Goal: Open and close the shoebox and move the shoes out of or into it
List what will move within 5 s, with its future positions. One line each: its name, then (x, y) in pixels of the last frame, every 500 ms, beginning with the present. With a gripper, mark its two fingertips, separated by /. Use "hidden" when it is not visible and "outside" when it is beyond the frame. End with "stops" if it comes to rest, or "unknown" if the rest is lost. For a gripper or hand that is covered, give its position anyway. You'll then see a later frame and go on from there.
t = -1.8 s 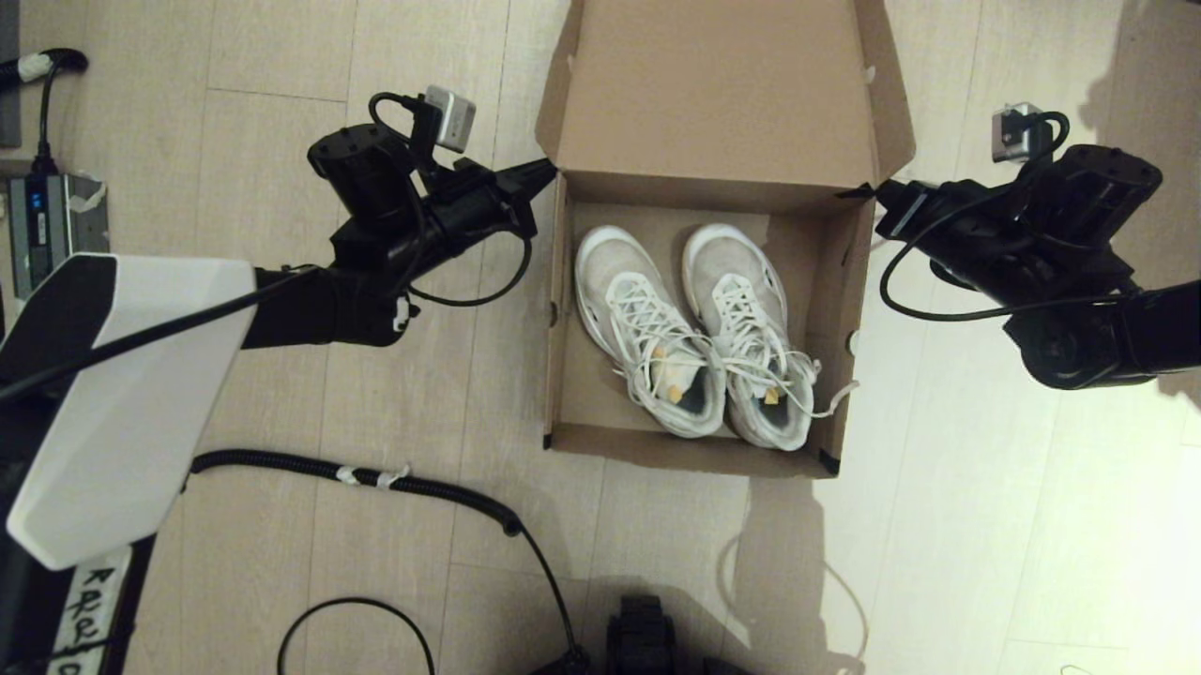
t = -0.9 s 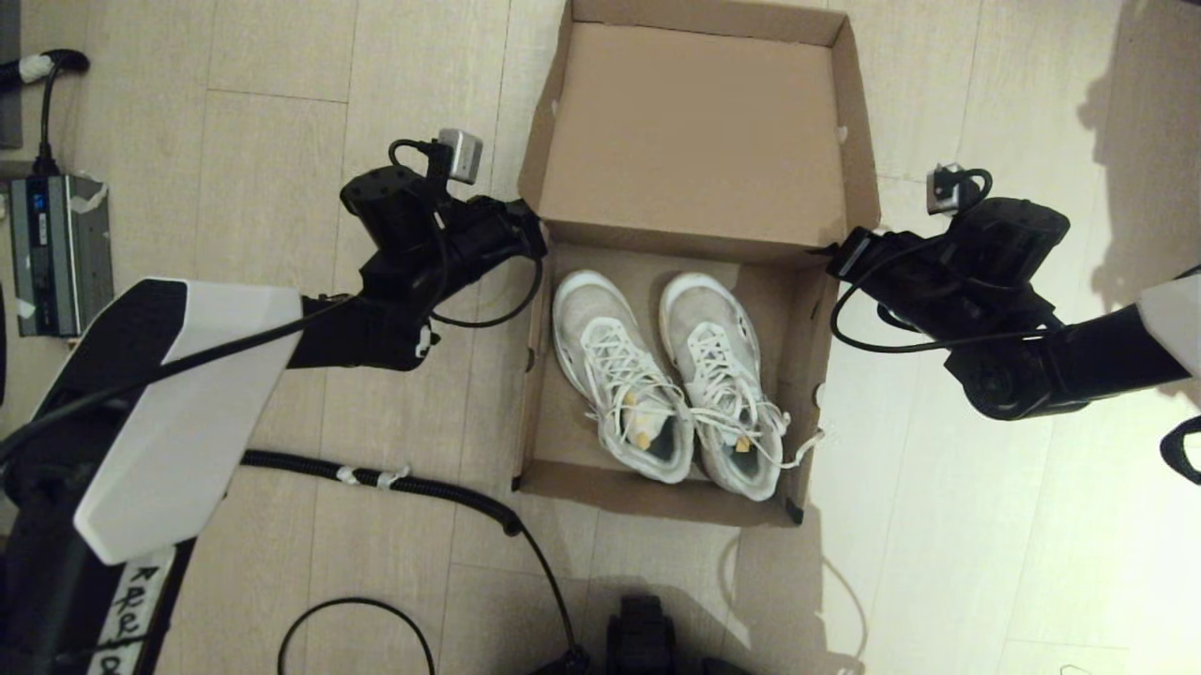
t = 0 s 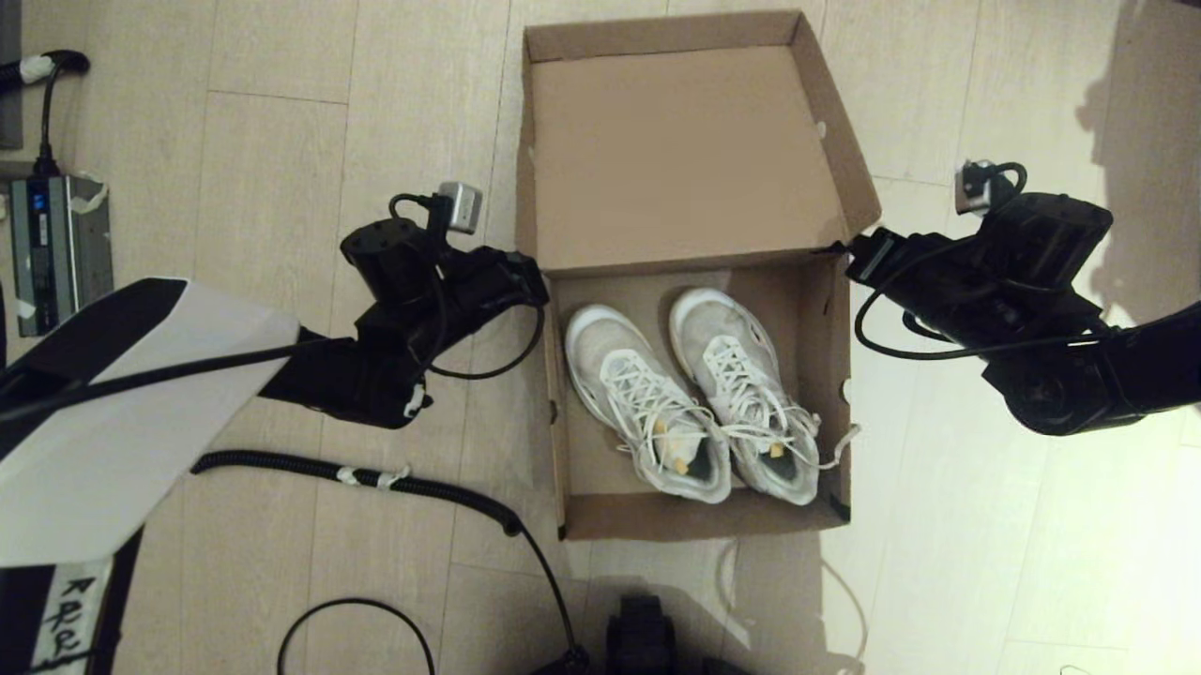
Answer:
brown cardboard shoebox: (694, 270) (694, 275) (692, 259) (688, 250) (690, 252) (691, 253) (691, 253) (691, 253) (690, 253) (689, 251) (689, 243)
white sneaker: (646, 401) (632, 397) (632, 384) (628, 379) (625, 376) stops
white sneaker: (745, 394) (732, 402) (730, 388) (727, 381) (725, 380) stops
robot's left gripper: (561, 251)/(562, 251) (558, 235)/(560, 236) (558, 214)/(560, 214) (548, 209)/(550, 209) (537, 217)/(539, 218) (530, 198)/(531, 199) (519, 192)/(521, 192) (514, 170)/(516, 170) (525, 173)/(526, 172) (532, 179)/(534, 179) (534, 166)/(536, 166)
robot's right gripper: (833, 232)/(835, 233) (838, 258)/(840, 258) (842, 244)/(844, 245) (841, 235)/(843, 236) (840, 242)/(842, 243) (839, 245)/(841, 246) (848, 223)/(850, 224) (863, 199)/(865, 199) (854, 180)/(855, 181) (842, 184)/(844, 185) (845, 172)/(846, 173)

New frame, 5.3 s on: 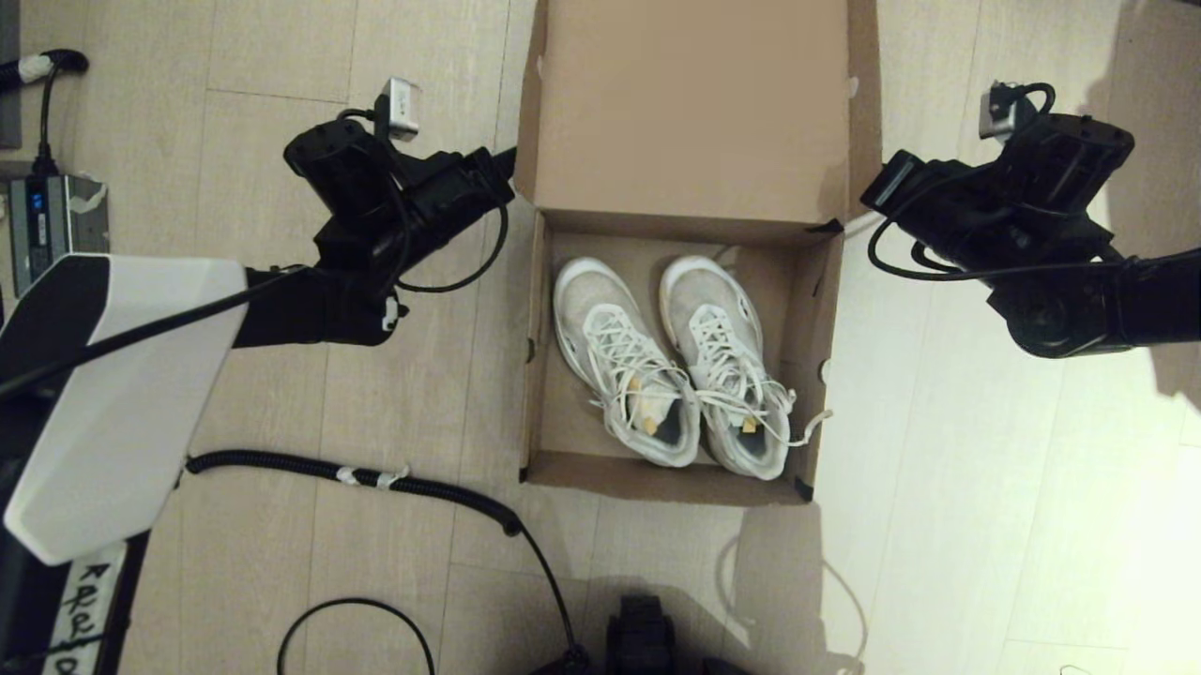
brown cardboard shoebox: (691, 236) (698, 229) (702, 225) (708, 215) (709, 201) (709, 193) (709, 190) (706, 195) (707, 201) (707, 206) (708, 214)
white sneaker: (625, 362) (625, 358) (625, 356) (624, 345) (621, 326) (621, 315) (622, 311) (625, 327) (627, 338) (628, 348) (631, 366)
white sneaker: (724, 366) (724, 362) (724, 360) (724, 351) (721, 334) (723, 322) (723, 318) (724, 331) (726, 341) (728, 352) (732, 367)
robot's left gripper: (534, 154)/(535, 154) (533, 135)/(535, 135) (532, 117)/(534, 116) (537, 96)/(539, 95) (541, 74)/(542, 73) (536, 60)/(537, 59) (534, 64)/(536, 63) (535, 93)/(536, 92) (533, 116)/(535, 115) (537, 123)/(538, 122) (546, 164)/(548, 163)
robot's right gripper: (848, 161)/(850, 162) (857, 146)/(858, 148) (868, 129)/(869, 130) (876, 109)/(878, 111) (877, 96)/(878, 98) (888, 80)/(889, 82) (887, 75)/(889, 76) (869, 94)/(870, 95) (865, 106)/(867, 108) (862, 107)/(863, 109) (842, 133)/(843, 134)

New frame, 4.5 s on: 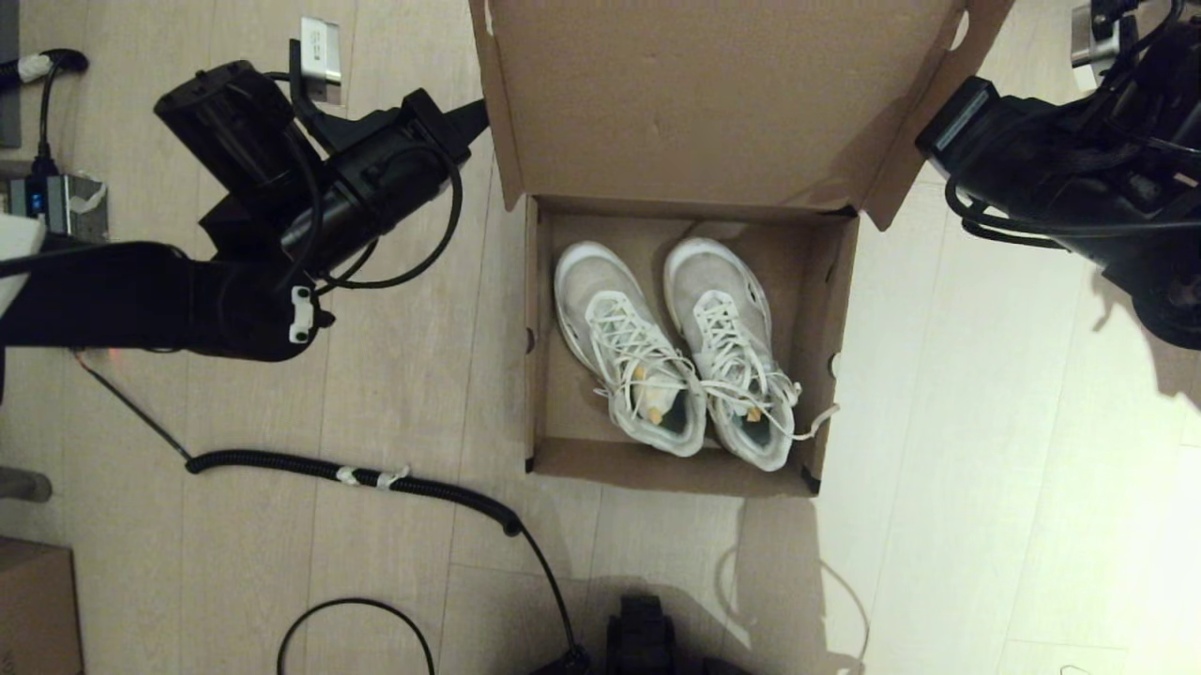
brown cardboard shoebox: (708, 206) (708, 215) (709, 216) (712, 212) (724, 212) (739, 216) (749, 223) (750, 223) (751, 223) (738, 220) (734, 221)
white sneaker: (629, 349) (631, 367) (634, 372) (632, 360) (637, 361) (647, 369) (659, 381) (656, 384) (653, 388) (634, 383) (628, 391)
white sneaker: (728, 352) (732, 368) (734, 370) (731, 363) (737, 366) (747, 375) (758, 388) (754, 392) (751, 396) (731, 394) (727, 404)
robot's left gripper: (537, 125)/(539, 124) (547, 166)/(549, 165) (551, 164)/(552, 163) (559, 141)/(560, 140) (566, 149)/(567, 148) (573, 161)/(575, 160) (574, 166)/(575, 165) (573, 167)/(575, 166) (576, 169)/(577, 168) (573, 160)/(574, 159) (566, 178)/(568, 178)
robot's right gripper: (861, 109)/(862, 111) (841, 133)/(843, 135) (839, 130)/(841, 131) (845, 123)/(847, 125) (853, 135)/(854, 136) (862, 152)/(863, 154) (869, 137)/(870, 138) (872, 147)/(872, 149) (859, 161)/(860, 162) (849, 162)/(850, 163) (845, 168)/(845, 170)

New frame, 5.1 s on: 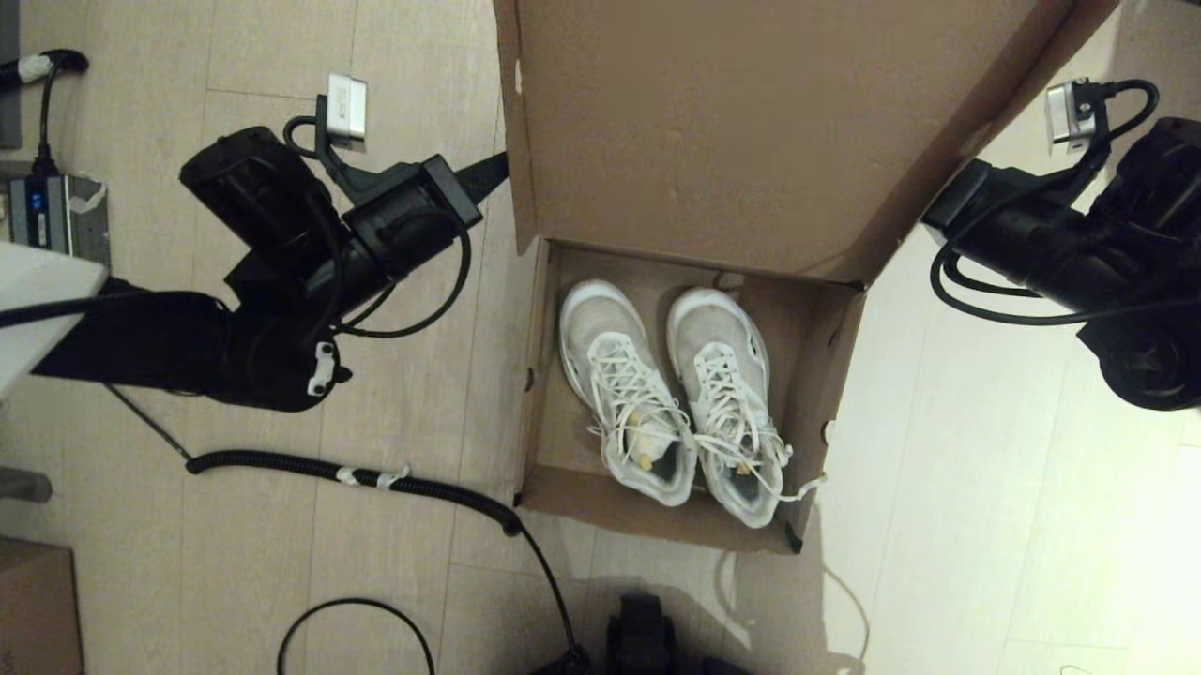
brown cardboard shoebox: (734, 221) (737, 225) (732, 219) (727, 209) (717, 196) (709, 188) (705, 185) (703, 183) (709, 197) (718, 204) (728, 246)
white sneaker: (627, 392) (635, 405) (642, 398) (632, 374) (617, 345) (608, 327) (598, 322) (586, 319) (580, 356) (594, 377) (604, 398)
white sneaker: (726, 405) (736, 412) (741, 402) (731, 383) (719, 358) (712, 342) (705, 337) (693, 337) (689, 386) (704, 402) (709, 413)
robot's left gripper: (566, 186)/(568, 185) (567, 217)/(568, 217) (575, 215)/(576, 215) (574, 165)/(576, 166) (574, 103)/(575, 103) (570, 94)/(571, 94) (562, 96)/(564, 96) (557, 89)/(559, 89) (568, 161)/(569, 162) (562, 208)/(563, 210) (601, 229)/(602, 231)
robot's right gripper: (843, 171)/(844, 172) (840, 174)/(841, 175) (826, 158)/(827, 159) (826, 141)/(827, 142) (839, 98)/(839, 99) (832, 85)/(833, 86) (820, 88)/(820, 89) (805, 92)/(806, 92) (766, 164)/(767, 163) (774, 192)/(775, 190) (825, 210)/(827, 208)

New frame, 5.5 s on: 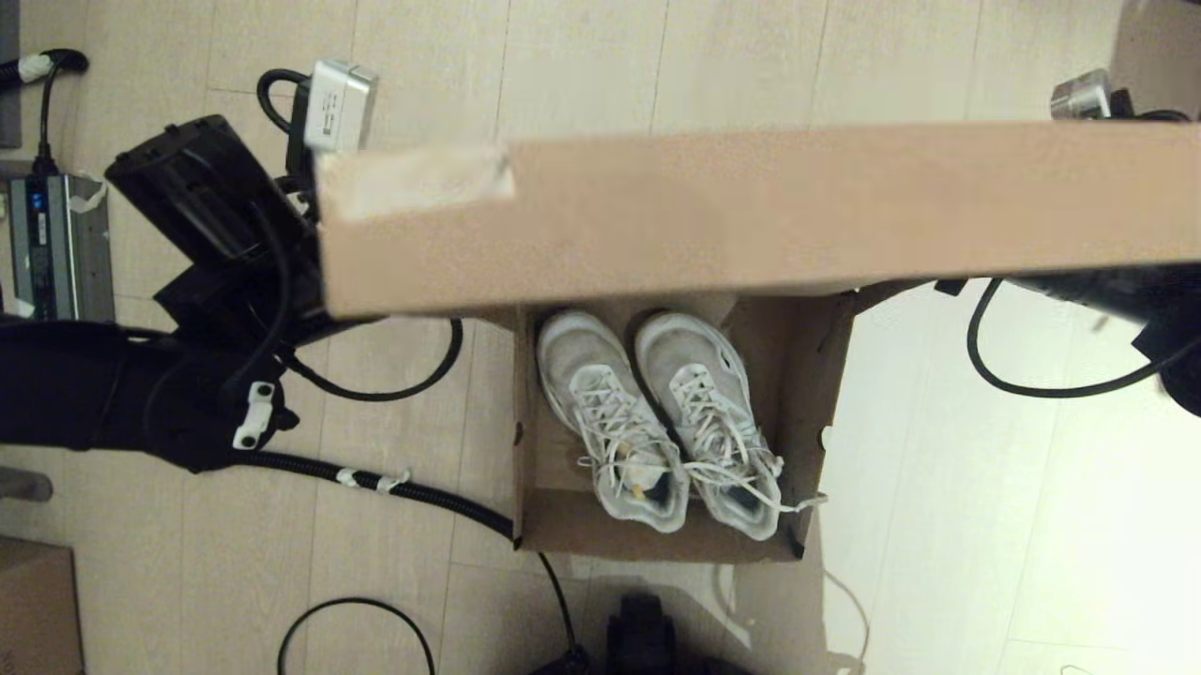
brown cardboard shoebox: (739, 302) (753, 366) (764, 384) (757, 399) (722, 423) (697, 424) (689, 416) stops
robot's left gripper: (591, 225)/(592, 227) (589, 233)/(589, 235) (590, 238)/(591, 240) (606, 304)/(606, 307) (610, 458)/(611, 463) outside outside outside outside outside (579, 355)/(581, 358)
robot's right gripper: (857, 194)/(859, 192) (865, 207)/(866, 206) (903, 215)/(904, 213) (903, 220)/(905, 218) (903, 225)/(905, 223) (903, 224)/(905, 222) (903, 225)/(904, 223) (903, 225)/(904, 223) (907, 228)/(908, 226) (917, 223)/(919, 221) (935, 144)/(937, 142)

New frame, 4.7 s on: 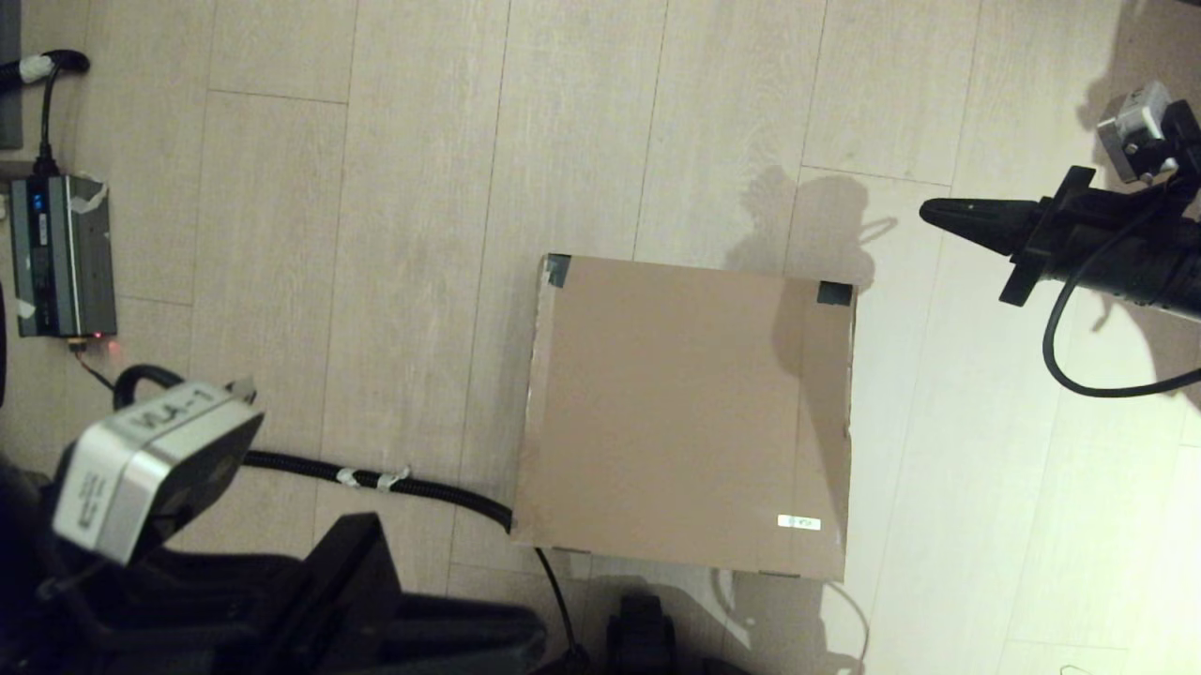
robot's left gripper: (542, 660)/(541, 669) (528, 201)/(531, 203) (280, 172)/(284, 174) outside outside outside outside (78, 667)/(83, 670) outside outside outside
robot's right gripper: (924, 207)/(926, 205) (961, 116)/(964, 114) (1015, 93)/(1019, 92) outside outside outside outside outside outside outside outside

